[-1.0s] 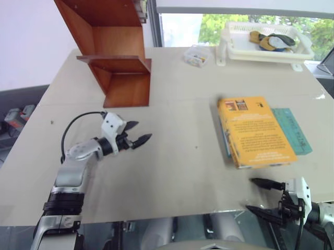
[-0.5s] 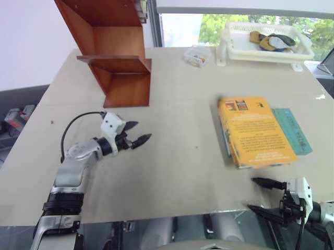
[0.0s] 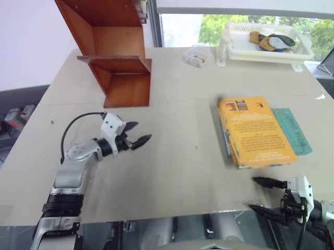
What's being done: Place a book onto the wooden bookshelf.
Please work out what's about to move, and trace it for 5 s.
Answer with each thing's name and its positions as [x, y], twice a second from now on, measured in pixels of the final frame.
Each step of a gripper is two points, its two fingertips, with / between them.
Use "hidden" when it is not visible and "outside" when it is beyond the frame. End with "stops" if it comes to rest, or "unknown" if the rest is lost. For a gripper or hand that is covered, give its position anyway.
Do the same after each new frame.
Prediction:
orange paperback book: [255, 132] [255, 132] [249, 132] [243, 131] [210, 132] [204, 133] [202, 134] [194, 136] [195, 136] [202, 135] [206, 136]
teal book: [265, 133] [265, 133] [259, 132] [252, 132] [221, 131] [216, 131] [216, 131] [216, 131] [217, 131] [217, 132] [220, 132]
left gripper: [139, 123]/[152, 135] [145, 123]/[156, 137] [143, 119]/[154, 136] [139, 115]/[149, 134] [139, 118]/[148, 138] [142, 129]/[151, 143] [150, 133]/[157, 146] [151, 132]/[157, 147] [154, 131]/[161, 143] [173, 130]/[173, 134] [180, 130]/[180, 138]
right gripper: [251, 178]/[248, 205] [318, 170]/[305, 188] [317, 146]/[303, 156] [297, 117]/[285, 120] [262, 110]/[254, 120] [272, 99]/[253, 108] [246, 103]/[229, 116] [232, 107]/[220, 122] [259, 105]/[244, 122] [280, 124]/[276, 148] [276, 128]/[271, 154]

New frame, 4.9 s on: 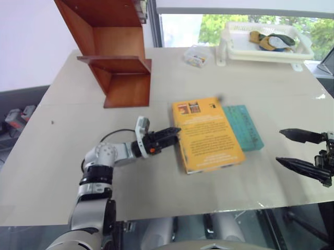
orange paperback book: [207, 135] [206, 136] [204, 137] [200, 140] [198, 141] [200, 135] [195, 114] [233, 32] [175, 39] [159, 20] [108, 37]
left gripper: [181, 129]/[180, 138] [178, 134]/[179, 140] [172, 135]/[172, 141] [175, 138]/[174, 144] [180, 139]/[177, 146] [185, 138]/[182, 143] [184, 126]/[181, 132] [201, 63]/[196, 54] [170, 43]/[168, 34] [151, 22]/[151, 14] [108, 40]/[109, 32]
right gripper: [279, 131]/[276, 158] [266, 116]/[254, 135] [252, 109]/[237, 124] [246, 110]/[232, 127] [255, 116]/[243, 134] [285, 136]/[284, 164] [286, 133]/[283, 159] [304, 104]/[303, 127] outside outside outside

